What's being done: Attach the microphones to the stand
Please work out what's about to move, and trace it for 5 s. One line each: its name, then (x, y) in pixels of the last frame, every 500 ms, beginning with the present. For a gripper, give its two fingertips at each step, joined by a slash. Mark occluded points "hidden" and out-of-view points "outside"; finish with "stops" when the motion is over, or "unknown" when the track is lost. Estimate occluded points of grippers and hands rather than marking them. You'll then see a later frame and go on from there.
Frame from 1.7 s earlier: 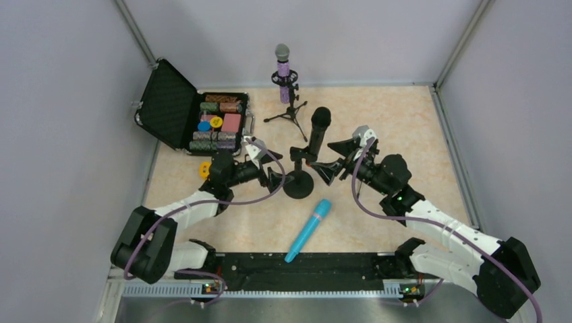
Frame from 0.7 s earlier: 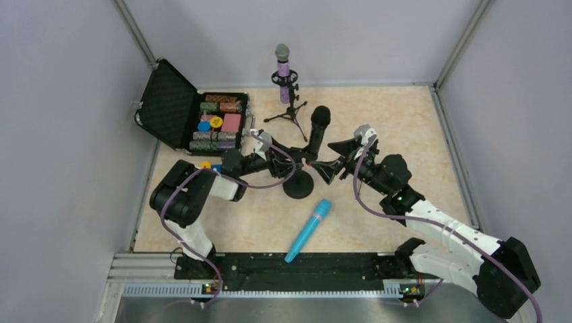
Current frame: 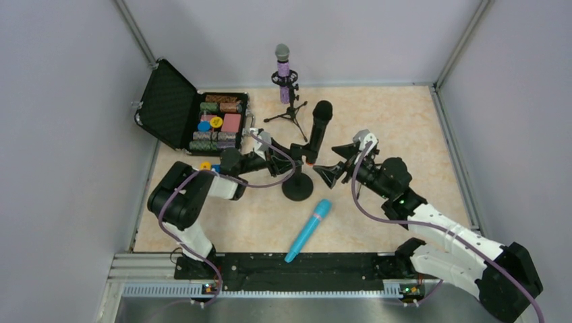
black microphone: (318, 129) (324, 119) (330, 111) (327, 101) (319, 88) (321, 88) (318, 92) (311, 89) (305, 83) (300, 82) (296, 82)
black round-base microphone stand: (299, 175) (300, 169) (303, 165) (305, 162) (302, 158) (296, 159) (293, 164) (289, 160) (284, 152) (282, 147) (282, 145)
robot's left gripper: (303, 155)/(303, 160) (304, 144)/(305, 150) (309, 143)/(311, 149) (311, 137)/(313, 143) (302, 126)/(305, 132) (300, 126)/(303, 131) (297, 131)/(301, 136) (292, 127)/(296, 131) (286, 119)/(290, 123) (284, 113)/(289, 117) (281, 117)/(285, 121)
robot's right gripper: (314, 165)/(331, 148) (312, 173)/(327, 154) (301, 174)/(315, 155) (294, 173)/(309, 154) (295, 176)/(310, 158) (296, 179)/(311, 159) (296, 178)/(311, 157) (297, 179)/(313, 158) (301, 176)/(316, 156) (305, 171)/(321, 151) (305, 172)/(321, 152)

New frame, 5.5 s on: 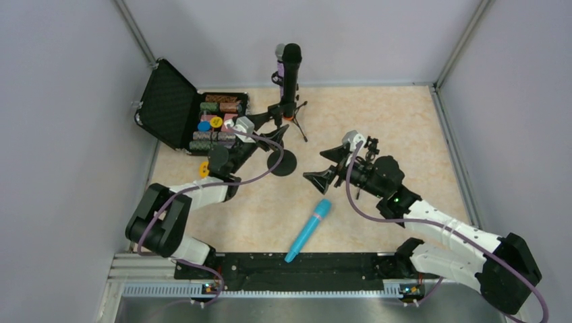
black tripod microphone stand: (368, 162) (368, 162) (368, 162) (368, 162) (364, 162) (354, 163) (347, 163) stops
robot's left gripper: (273, 111)/(288, 123) (263, 116)/(284, 132) (260, 136)/(279, 153) (260, 142)/(279, 160) (268, 148)/(284, 166) (291, 165)/(304, 186) (301, 184)/(312, 204) (303, 201)/(317, 220) (298, 214)/(315, 233) (291, 231)/(306, 247) (301, 237)/(307, 244)
robot's right gripper: (304, 172)/(320, 152) (301, 159)/(318, 142) (334, 128)/(356, 125) (353, 138)/(380, 139) (354, 150)/(369, 148) (338, 158)/(350, 153) (341, 160)/(363, 148) (355, 160)/(382, 151) (359, 155)/(387, 148) (342, 151)/(368, 145) (341, 148)/(365, 145)

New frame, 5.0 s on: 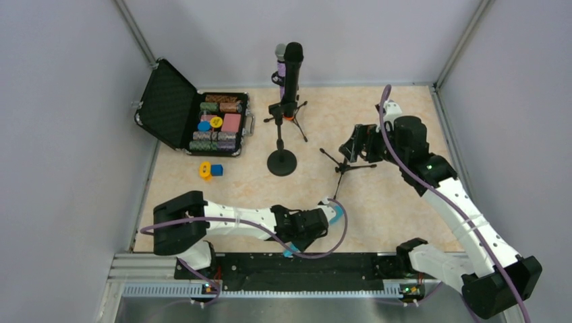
blue microphone: (316, 230) (325, 218) (319, 182) (307, 158) (310, 151) (311, 150) (312, 150) (316, 148) (347, 137) (381, 126) (389, 127)
robot's left gripper: (302, 237)/(307, 244) (318, 230)/(323, 236) (314, 196)/(319, 199) (306, 172)/(310, 176) (314, 168)/(317, 172) (314, 167)/(317, 171) (308, 165)/(317, 172) (291, 160)/(307, 165) (291, 169)/(309, 174) (299, 176)/(316, 182) (303, 178)/(320, 184)
robot's right gripper: (341, 148)/(365, 144) (339, 146)/(363, 142) (336, 139)/(356, 134) (324, 142)/(333, 135) (301, 153)/(305, 146) (300, 149)/(301, 146) (300, 149)/(302, 146) (305, 147)/(308, 144) (336, 128)/(344, 124) (372, 120)/(383, 118) (378, 124)/(389, 124)

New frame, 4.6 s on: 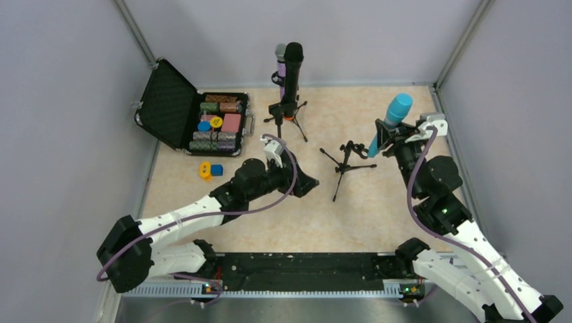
blue microphone: (391, 123) (388, 127) (386, 125) (385, 125) (385, 126) (385, 125) (386, 126) (385, 128) (380, 136) (381, 134) (385, 126)
robot's left gripper: (301, 175)/(318, 182) (303, 178)/(320, 185) (304, 180)/(320, 186) (304, 180)/(320, 186) (305, 179)/(322, 185) (308, 175)/(324, 181) (309, 170)/(326, 178) (310, 167)/(326, 177) (321, 163)/(335, 180) (338, 150)/(350, 168) (349, 136)/(360, 154)
robot's right gripper: (379, 119)/(390, 117) (379, 121)/(389, 121) (376, 115)/(387, 116) (376, 122)/(386, 122) (374, 123)/(384, 124) (374, 122)/(383, 123) (376, 124)/(385, 125) (373, 125)/(386, 126) (359, 149)/(384, 150) (369, 155)/(395, 156) (371, 158)/(397, 160)

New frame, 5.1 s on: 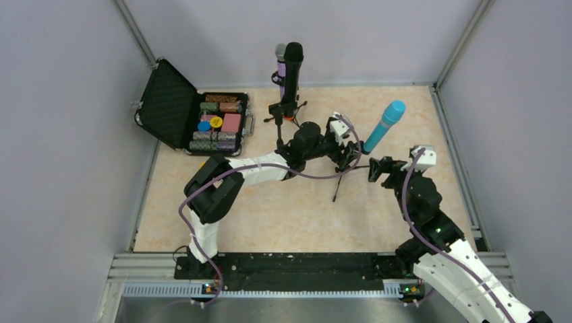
blue microphone: (385, 125) (381, 135) (379, 140) (377, 136) (381, 120) (385, 103) (385, 91) (378, 88) (386, 88) (377, 101) (376, 108)
robot's left gripper: (349, 136)/(360, 154) (356, 144)/(358, 149) (355, 148)/(358, 153) (354, 142)/(356, 148) (356, 129)/(358, 135) (355, 121)/(358, 126) (356, 116)/(359, 121) (355, 112)/(359, 117) (354, 112)/(357, 117) (348, 121)/(352, 126) (348, 123)/(352, 129)
robot's right gripper: (371, 158)/(397, 160) (371, 159)/(396, 161) (365, 166)/(390, 167) (364, 167)/(388, 167) (356, 168)/(380, 167) (352, 166)/(375, 164) (343, 168)/(365, 163) (340, 170)/(362, 168) (341, 168)/(364, 164) (343, 169)/(367, 165) (343, 172)/(366, 169)

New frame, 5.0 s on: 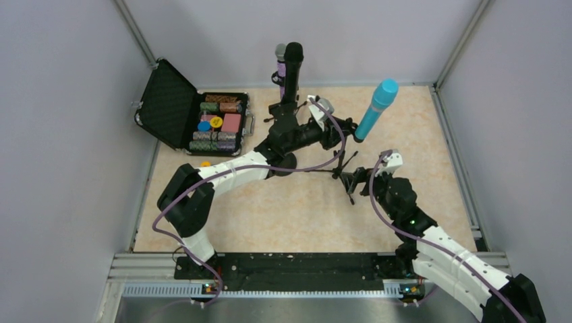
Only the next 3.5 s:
robot's left gripper: (348, 123)/(353, 129) (346, 121)/(354, 134) (342, 129)/(350, 143) (330, 134)/(343, 156) (306, 160)/(321, 177) (253, 160)/(273, 165) (203, 159)/(227, 155) (198, 155)/(222, 153)
robot's right gripper: (343, 172)/(366, 169) (343, 173)/(366, 169) (343, 173)/(366, 170) (343, 175)/(366, 171) (342, 180)/(364, 177) (361, 174)/(384, 179) (381, 161)/(406, 167) (388, 161)/(414, 167)

